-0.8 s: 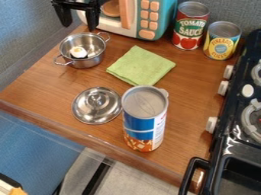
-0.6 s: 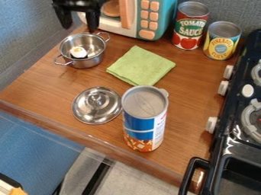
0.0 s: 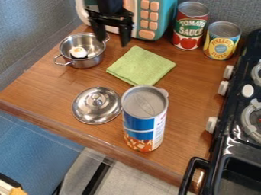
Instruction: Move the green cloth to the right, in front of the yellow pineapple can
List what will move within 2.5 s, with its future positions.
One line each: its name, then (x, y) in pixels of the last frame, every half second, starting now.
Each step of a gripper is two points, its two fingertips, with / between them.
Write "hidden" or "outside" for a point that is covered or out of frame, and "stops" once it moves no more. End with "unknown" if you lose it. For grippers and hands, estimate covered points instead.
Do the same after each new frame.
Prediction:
green cloth: (141, 67) (141, 67) (148, 69) (175, 78) (184, 81) (185, 81)
black robot gripper: (101, 42)/(124, 46) (117, 59)/(139, 67) (128, 64)/(149, 73) (152, 74)/(177, 82) (159, 68)/(186, 76) (159, 59)/(188, 68)

